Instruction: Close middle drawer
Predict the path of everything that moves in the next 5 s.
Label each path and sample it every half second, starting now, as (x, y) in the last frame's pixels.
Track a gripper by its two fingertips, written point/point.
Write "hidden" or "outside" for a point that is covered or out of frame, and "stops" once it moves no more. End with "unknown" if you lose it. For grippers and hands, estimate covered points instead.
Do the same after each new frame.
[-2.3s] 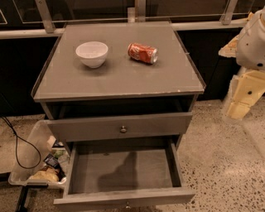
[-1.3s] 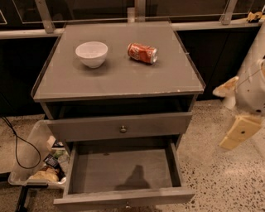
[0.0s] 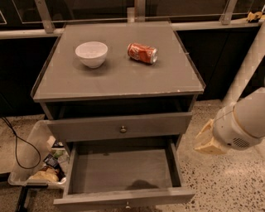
robot gripper: (195, 139)/(195, 149) (186, 145)/(186, 152) (177, 150)/(177, 155) (169, 159)/(169, 164) (161, 168)/(161, 172) (158, 171)/(157, 175) (155, 178)/(155, 183) (153, 187)/(153, 191) (151, 193)/(151, 198) (148, 200)/(149, 204) (148, 202)/(148, 207)

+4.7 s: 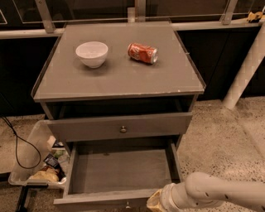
grey wooden drawer with metal knob: (124, 175) (124, 175) (124, 175) (124, 174) (124, 171) (123, 167) (123, 162) (123, 156) (123, 150) stops
robot gripper: (147, 202)/(148, 206) (148, 202)/(148, 207) (148, 203)/(148, 207) (148, 200)/(148, 207) (147, 193)/(146, 204) (146, 186)/(144, 202) (145, 174)/(144, 180) (145, 164)/(145, 166) (148, 155)/(148, 158) (148, 156)/(147, 159) (147, 157)/(147, 161)

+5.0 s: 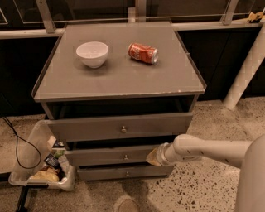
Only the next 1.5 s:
robot gripper: (147, 157)/(147, 161) (147, 158)/(147, 161) (148, 154)/(146, 171) (150, 149)/(146, 180)

